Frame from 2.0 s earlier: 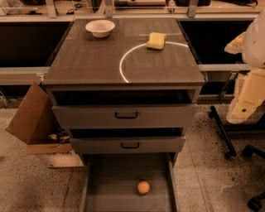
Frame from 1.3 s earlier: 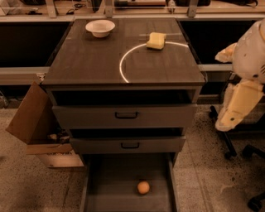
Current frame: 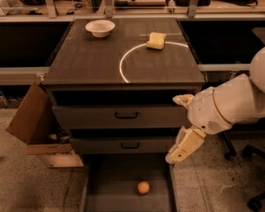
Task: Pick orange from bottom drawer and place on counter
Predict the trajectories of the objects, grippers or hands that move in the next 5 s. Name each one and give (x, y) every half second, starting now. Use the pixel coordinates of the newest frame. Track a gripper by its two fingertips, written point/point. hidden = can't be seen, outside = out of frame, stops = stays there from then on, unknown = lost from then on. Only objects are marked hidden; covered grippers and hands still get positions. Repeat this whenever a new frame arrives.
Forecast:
robot gripper: (173, 99)/(168, 161) (166, 115)/(162, 173) (161, 128)/(158, 183) (157, 140)/(154, 191) (152, 146)/(151, 196) (148, 152)/(147, 199) (145, 158)/(144, 203) (145, 162)/(146, 205) (146, 166)/(148, 207) (145, 168)/(146, 207) (145, 170)/(145, 207)

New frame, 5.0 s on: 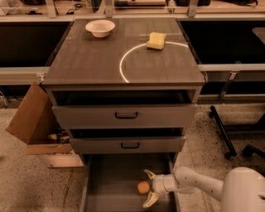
orange: (143, 187) (143, 187) (143, 187) (143, 187) (143, 188) (143, 188) (144, 188) (149, 187) (151, 185) (152, 183) (150, 179)
robot gripper: (145, 170)/(145, 207) (144, 170)/(144, 206) (144, 171)/(144, 205) (143, 172)/(143, 203) (141, 176)/(141, 200) (139, 180)/(140, 197) (140, 181)/(140, 195) (144, 180)/(146, 195) (146, 178)/(149, 194) (146, 176)/(150, 192) (143, 172)/(147, 189)

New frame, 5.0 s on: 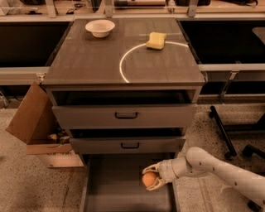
orange: (150, 179) (150, 176) (150, 172) (152, 171) (153, 169) (156, 165) (164, 155) (172, 142) (177, 131) (180, 118) (183, 100)
robot gripper: (143, 172)/(147, 189) (142, 168)/(148, 186) (142, 164)/(148, 183) (143, 163)/(150, 182) (144, 162)/(152, 181) (148, 157)/(155, 178) (155, 147)/(163, 169) (163, 131)/(169, 155) (168, 121)/(173, 144) (172, 107)/(177, 130) (175, 88)/(178, 110)

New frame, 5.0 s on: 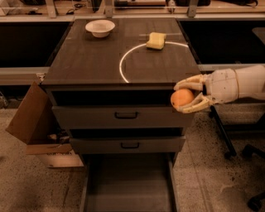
orange: (183, 100) (180, 90) (179, 82) (176, 74) (170, 63) (165, 56) (161, 56) (159, 54) (158, 53) (158, 52) (158, 50)
robot gripper: (175, 88)/(178, 110) (172, 79)/(175, 99) (170, 71)/(173, 91) (169, 63)/(170, 83) (164, 53)/(163, 71) (159, 46)/(157, 62) (157, 44)/(153, 61) (154, 43)/(151, 57) (154, 43)/(150, 56) (154, 42)/(150, 54) (155, 40)/(150, 53)

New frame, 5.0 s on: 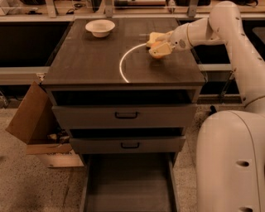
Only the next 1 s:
robot gripper: (155, 40)/(150, 53) (164, 34)/(151, 58) (173, 29)/(158, 60)

